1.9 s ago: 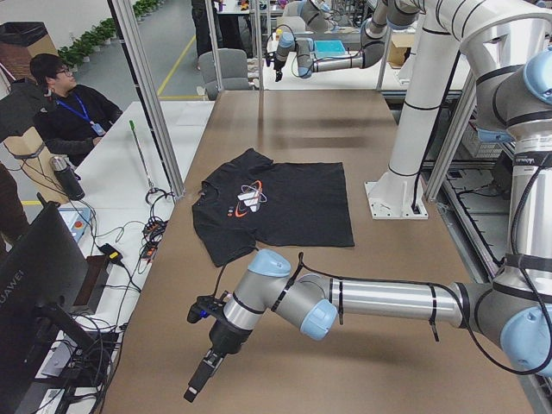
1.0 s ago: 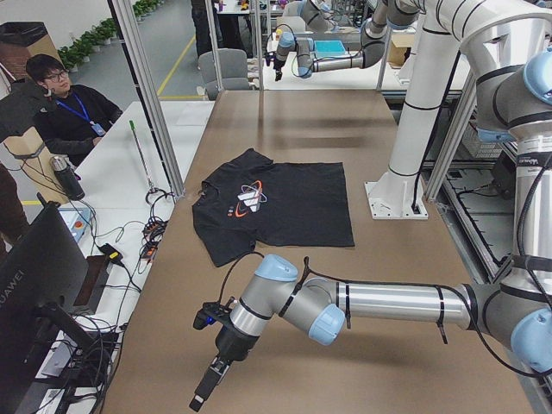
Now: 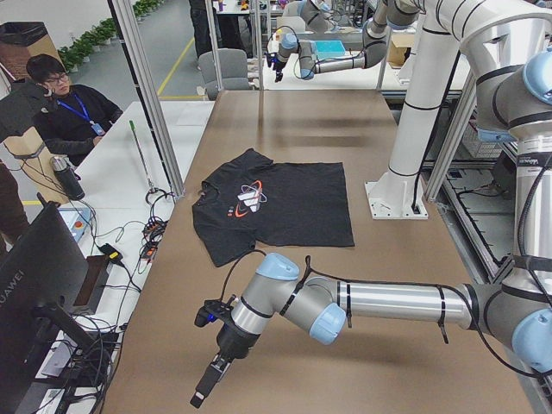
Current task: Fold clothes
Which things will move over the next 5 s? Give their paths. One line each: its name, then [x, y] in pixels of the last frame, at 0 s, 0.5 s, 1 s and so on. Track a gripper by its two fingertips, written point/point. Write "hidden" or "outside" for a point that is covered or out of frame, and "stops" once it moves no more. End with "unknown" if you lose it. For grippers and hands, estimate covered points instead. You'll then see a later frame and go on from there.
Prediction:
left gripper: [194, 407]/[198, 403] [192, 400]/[195, 396] [190, 372]/[194, 368] [190, 328]/[193, 324] [189, 284]/[192, 280] [191, 263]/[194, 259] [194, 252]/[197, 248] [197, 242]/[199, 238] stops
right gripper: [276, 82]/[279, 81] [277, 83]/[280, 82] [272, 89]/[275, 88] [263, 99]/[267, 97] [254, 108]/[259, 107] [251, 121]/[255, 120] [251, 135]/[254, 134] [250, 148]/[254, 147] stops

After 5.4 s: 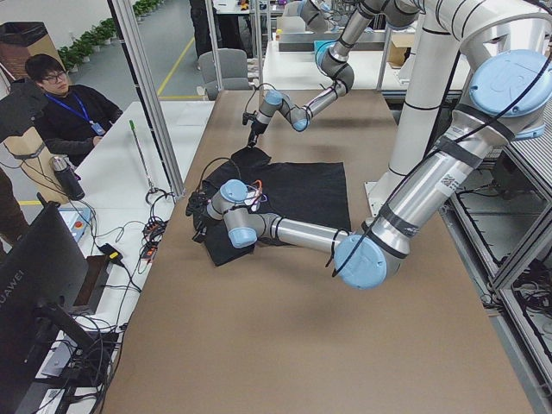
left gripper: [195, 241]/[198, 238] [195, 241]/[198, 238] [195, 244]/[198, 240] [195, 246]/[198, 243] [196, 250]/[200, 246] [204, 259]/[208, 255] [212, 267]/[216, 263] [216, 269]/[219, 267] [220, 252]/[222, 250] [226, 225]/[227, 223] [227, 207]/[228, 205]
right gripper: [249, 147]/[251, 147] [246, 147]/[247, 147] [241, 152]/[243, 152] [237, 159]/[239, 159] [234, 164]/[236, 164] [236, 163]/[238, 163] [237, 162]/[240, 161] [238, 158]/[241, 157] [239, 154]/[241, 153] [240, 151]/[243, 150] [241, 148]/[244, 147]

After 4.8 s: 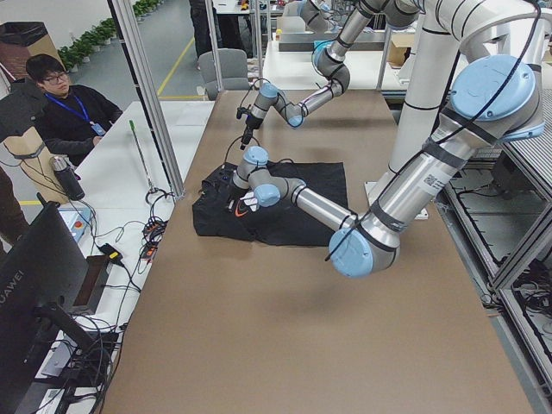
left gripper: [229, 210]/[230, 209] [224, 203]/[225, 201] [219, 196]/[221, 193] [224, 193]/[226, 189] [238, 199]/[240, 195] [253, 206]/[254, 203] [269, 214]/[272, 211] [283, 221]/[286, 219] [290, 225]/[295, 222] [294, 227]/[299, 224] [293, 227]/[298, 225]
right gripper: [241, 149]/[243, 148] [241, 146]/[244, 146] [242, 144]/[245, 143] [246, 139]/[249, 138] [261, 132]/[264, 132] [276, 126]/[279, 126] [287, 124]/[290, 124] [297, 125]/[300, 125] [304, 131]/[308, 131] [308, 135]/[312, 135] [309, 139]/[313, 139]

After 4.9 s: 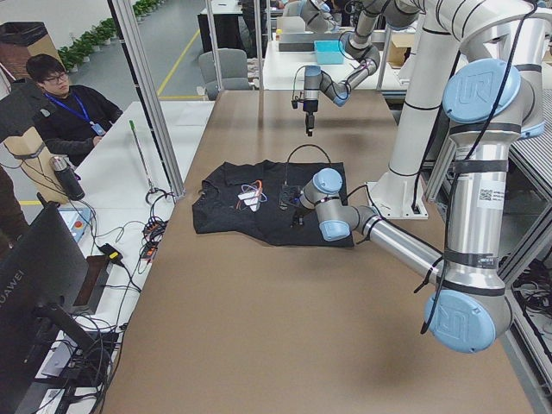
left gripper: [293, 227]/[298, 224] [293, 229]/[299, 226] [298, 229]/[303, 226] [302, 229]/[307, 227] [302, 229]/[307, 227] [302, 230]/[307, 228] [301, 231]/[306, 229] [315, 234]/[320, 232] [328, 237]/[334, 235] [339, 240]/[344, 238] [344, 244]/[348, 241]
right gripper: [308, 136]/[311, 136] [314, 147]/[317, 147] [324, 154]/[327, 154] [333, 160]/[336, 160] [336, 162]/[340, 162] [339, 163]/[342, 163] [340, 163]/[341, 163] [337, 160]/[339, 160] [335, 157]/[337, 157] stops

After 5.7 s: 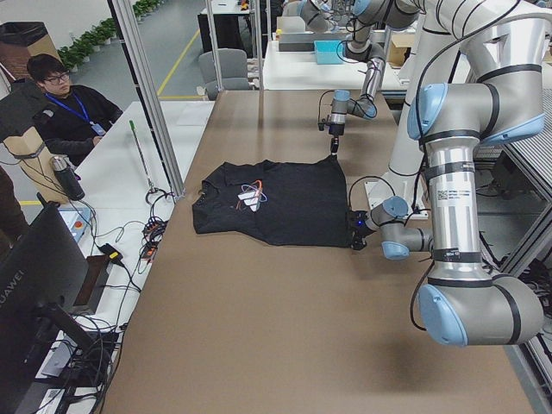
black printed t-shirt: [274, 203] [274, 203] [274, 200] [273, 196] [273, 193] [287, 190] [302, 188] [299, 191] [291, 191] [284, 191] [277, 190]
left gripper: [352, 249]/[355, 246] [352, 250]/[354, 248] [348, 238]/[349, 236] [343, 223]/[344, 221] [337, 208]/[339, 206] [348, 189]/[350, 188] [360, 171]/[362, 169] [338, 178]/[340, 176] [313, 184]/[315, 182] [289, 190]/[290, 189] [269, 204]/[270, 202]
right gripper: [333, 155]/[335, 155] [333, 155]/[335, 155] [333, 150]/[335, 150] [334, 144]/[336, 144] [335, 137]/[336, 137] [340, 128]/[342, 128] [346, 118]/[348, 118] [322, 125]/[324, 125] [305, 126]/[306, 127] [287, 127]/[289, 128] [273, 130]/[275, 130]

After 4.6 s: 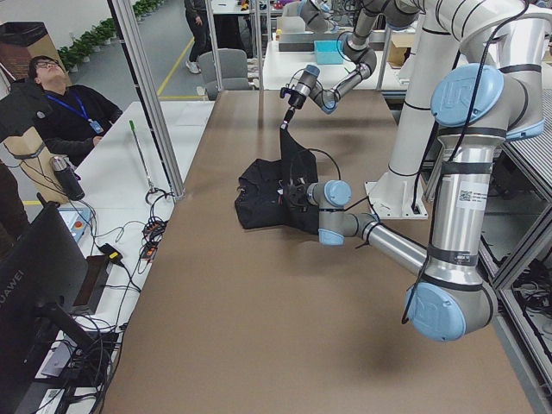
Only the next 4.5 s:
black printed t-shirt: [281, 191] [276, 190] [270, 190] [269, 191] [269, 193] stops
left gripper: [281, 192]/[283, 191] [263, 208]/[265, 207] [246, 224]/[248, 223] stops
right gripper: [282, 128]/[284, 129] [270, 130]/[271, 131] [257, 133]/[259, 134] [254, 134]/[256, 135] [252, 135]/[255, 137] [251, 136]/[254, 138] [262, 141]/[266, 142] [279, 147]/[283, 147] [287, 150]/[290, 150] [294, 153]/[297, 153]

